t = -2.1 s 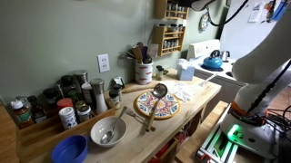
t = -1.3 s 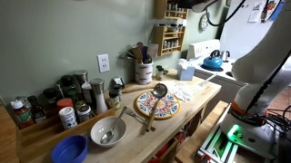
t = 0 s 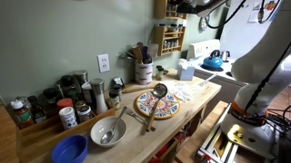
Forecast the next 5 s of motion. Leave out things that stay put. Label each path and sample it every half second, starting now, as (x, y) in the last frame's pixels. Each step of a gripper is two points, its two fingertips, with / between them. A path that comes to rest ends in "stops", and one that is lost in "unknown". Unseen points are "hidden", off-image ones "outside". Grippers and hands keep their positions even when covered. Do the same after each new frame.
gripper: (181, 6)/(171, 6) (183, 4)/(173, 4) (183, 4)/(173, 4) (182, 5)/(172, 5) (178, 5)/(173, 5) (179, 5)/(173, 5) (178, 5)/(173, 5) (175, 4)/(170, 4) (176, 5)/(171, 4) stops

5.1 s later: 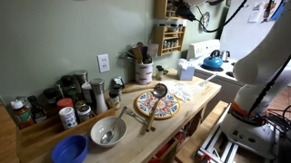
gripper: (178, 7)/(174, 5) (179, 8)/(174, 5) (186, 13)/(178, 10) (191, 8)/(181, 6) (196, 5)/(188, 6) (190, 7)/(183, 7) (187, 6)/(180, 6) (185, 4)/(178, 4) (182, 5)/(175, 5) (180, 7)/(174, 7) (178, 8)/(175, 8)

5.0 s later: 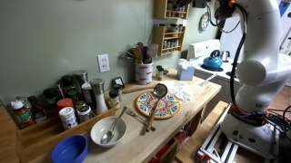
glass spice jar with black lid: (175, 8) (176, 7) (176, 5) (177, 5) (178, 6) (180, 7) (180, 20) (176, 37) (174, 45) (174, 49) (174, 53)
gripper: (178, 8)/(175, 8) (180, 4)/(177, 4) (182, 0)/(179, 0) (184, 1)/(180, 0) outside (185, 2)/(183, 2) (184, 15)/(182, 15) (179, 35)/(177, 35) (173, 44)/(171, 45) (176, 48)/(173, 49) (176, 48)/(173, 49)

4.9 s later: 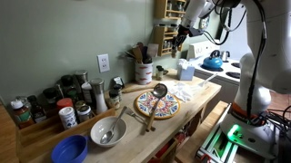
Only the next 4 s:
glass spice jar with black lid: (174, 52) (172, 57) (169, 63) (167, 67) (166, 70) (166, 73) stops
gripper: (177, 48)/(173, 49) (172, 52)/(169, 54) (171, 60)/(168, 61) (169, 63)/(166, 64) (168, 66)/(165, 68) (169, 68)/(166, 70) (169, 69)/(165, 70) (172, 66)/(166, 69) (177, 60)/(172, 61)

